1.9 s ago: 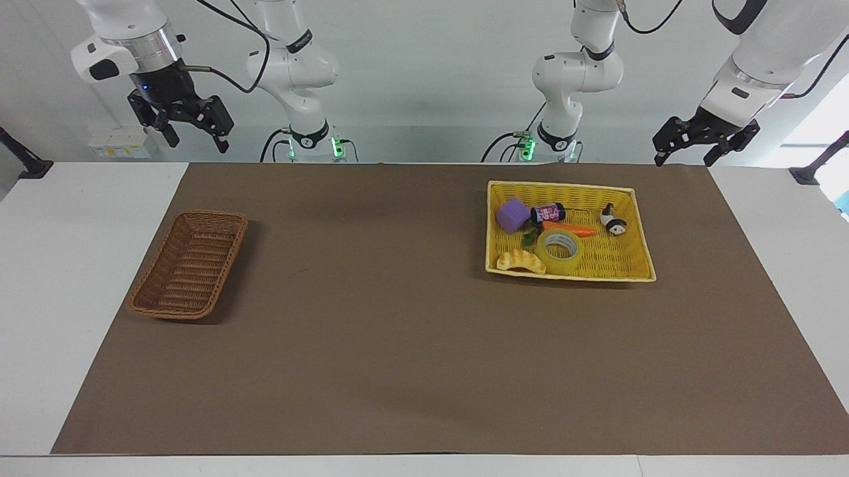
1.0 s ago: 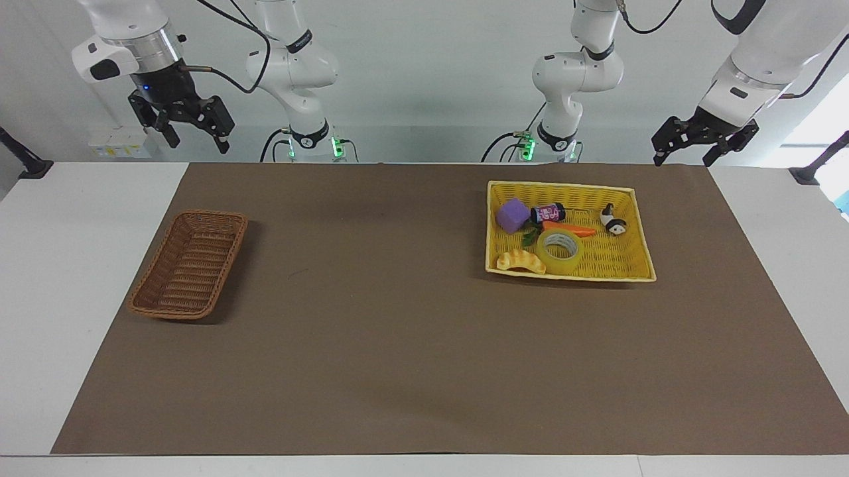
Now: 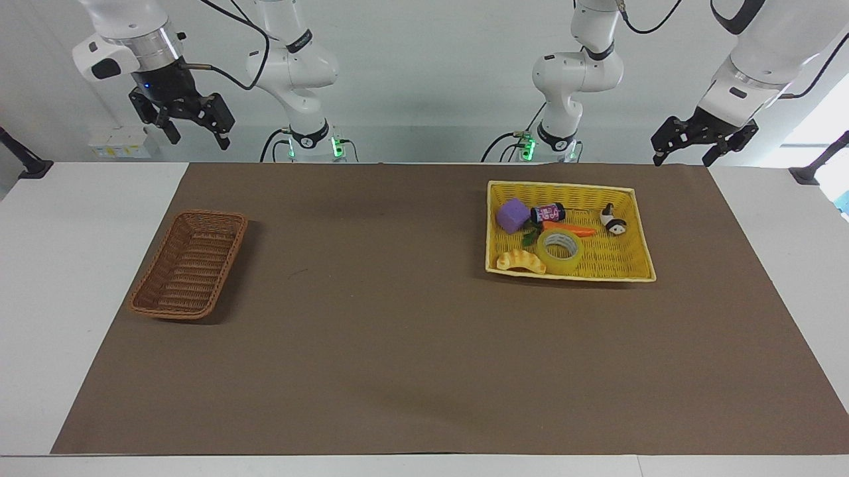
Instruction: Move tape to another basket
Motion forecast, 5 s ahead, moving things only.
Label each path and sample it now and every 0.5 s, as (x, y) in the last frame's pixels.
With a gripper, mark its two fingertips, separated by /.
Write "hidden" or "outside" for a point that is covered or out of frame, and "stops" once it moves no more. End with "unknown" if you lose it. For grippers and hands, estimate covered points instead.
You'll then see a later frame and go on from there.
yellow tape roll: (560, 250) (560, 250) (560, 250) (560, 250) (560, 250) (560, 250) (560, 250) (558, 250) (554, 245) (570, 235) (580, 229)
robot's left gripper: (659, 163)/(706, 163) (658, 163)/(705, 163) (657, 163)/(704, 163) (645, 172)/(690, 173) (626, 196)/(668, 197) (609, 223)/(648, 223) (557, 243)/(590, 241) (559, 249)/(577, 248) (569, 247)/(577, 247) (583, 239)/(591, 238) (577, 230)/(585, 230)
robot's right gripper: (179, 140)/(225, 145) (180, 140)/(225, 146) (180, 140)/(225, 146) (180, 141)/(225, 146) (179, 141)/(225, 146) (179, 141)/(225, 146) (179, 141)/(224, 146) (177, 141)/(223, 146) (177, 141)/(222, 146) (181, 141)/(226, 146) (209, 142)/(252, 141)

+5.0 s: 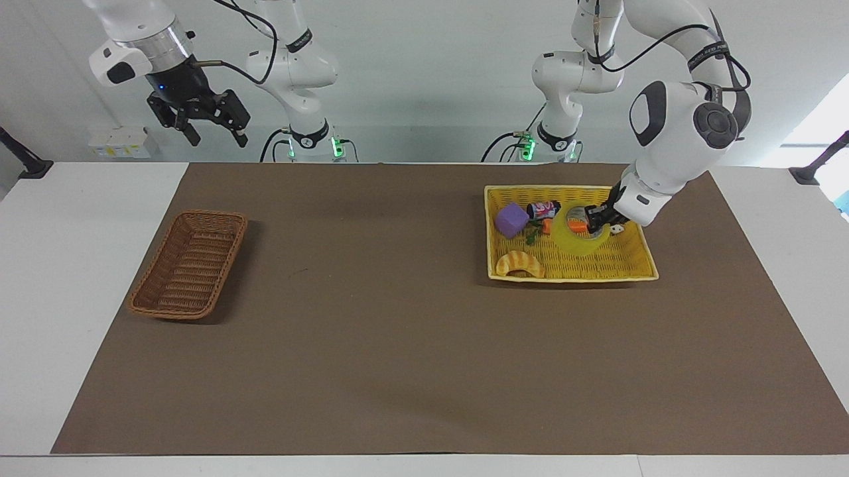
yellow tape roll: (580, 229) (508, 218) (461, 198) (399, 177) (390, 171) (385, 170) (376, 182) (321, 204) (241, 221) (169, 255) (166, 265)
robot's left gripper: (576, 230)/(584, 230) (512, 220)/(520, 220) (454, 200)/(463, 201) (408, 185)/(416, 186) (402, 179)/(410, 181) (396, 180)/(404, 182) (387, 176)/(407, 181) (403, 168)/(439, 175) (490, 208)/(523, 206) (565, 225)/(603, 227) (619, 207)/(665, 210)
robot's right gripper: (211, 142)/(253, 141) (273, 160)/(307, 150) (332, 168)/(356, 156) (376, 173)/(399, 160) (364, 184)/(386, 168) (369, 182)/(388, 168) (375, 180)/(387, 173) (342, 200)/(342, 200) (250, 221)/(250, 221) (175, 248)/(175, 248) (181, 259)/(181, 259)

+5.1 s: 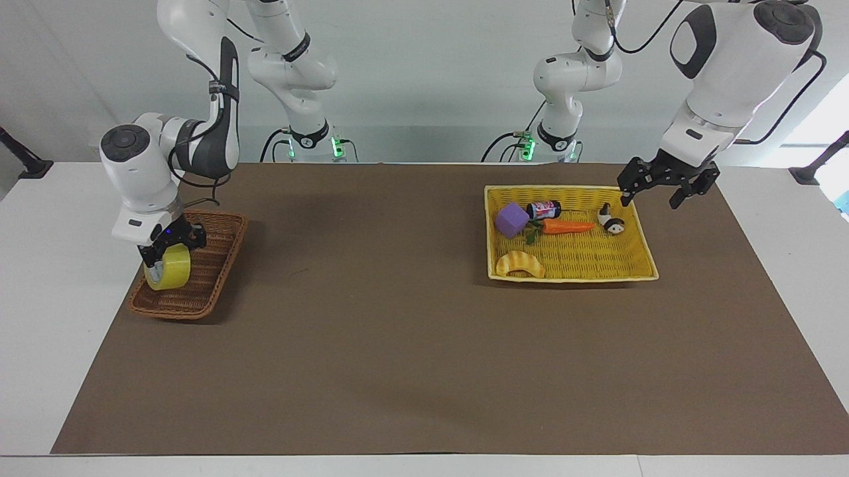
yellow tape roll: (167, 265) (182, 270) (188, 266) (196, 264) stops
robot's left gripper: (626, 204)/(671, 206) (655, 178)/(702, 178) (659, 177)/(705, 177) (656, 177)/(702, 177) (652, 175)/(699, 175) (652, 162)/(700, 162) (660, 155)/(707, 154) stops
robot's right gripper: (183, 259)/(183, 259) (193, 263)/(193, 263) (186, 266)/(210, 256) (181, 258)/(219, 242) (192, 247)/(234, 242) (212, 216)/(254, 220) (179, 151)/(223, 157) (194, 132)/(240, 137) stops

